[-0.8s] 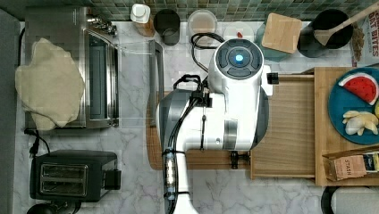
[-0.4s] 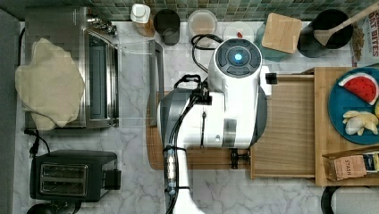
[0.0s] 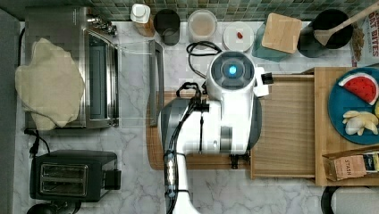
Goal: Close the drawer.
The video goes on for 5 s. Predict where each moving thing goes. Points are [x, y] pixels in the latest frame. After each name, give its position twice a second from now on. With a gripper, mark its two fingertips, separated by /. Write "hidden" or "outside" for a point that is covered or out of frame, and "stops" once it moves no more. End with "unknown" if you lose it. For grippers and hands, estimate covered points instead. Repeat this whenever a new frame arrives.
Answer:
wooden drawer with black handle: [284, 125] [284, 125] [284, 125] [284, 125] [284, 125] [290, 125] [296, 125] [315, 125] [346, 125] stops
gripper: [226, 102]/[221, 99] [220, 112]/[215, 111] [219, 109]/[214, 108] [218, 117]/[214, 116] [223, 118]/[218, 117] [234, 124]/[230, 123] [239, 123]/[234, 124] [261, 122]/[256, 122] [294, 123]/[289, 123] stops

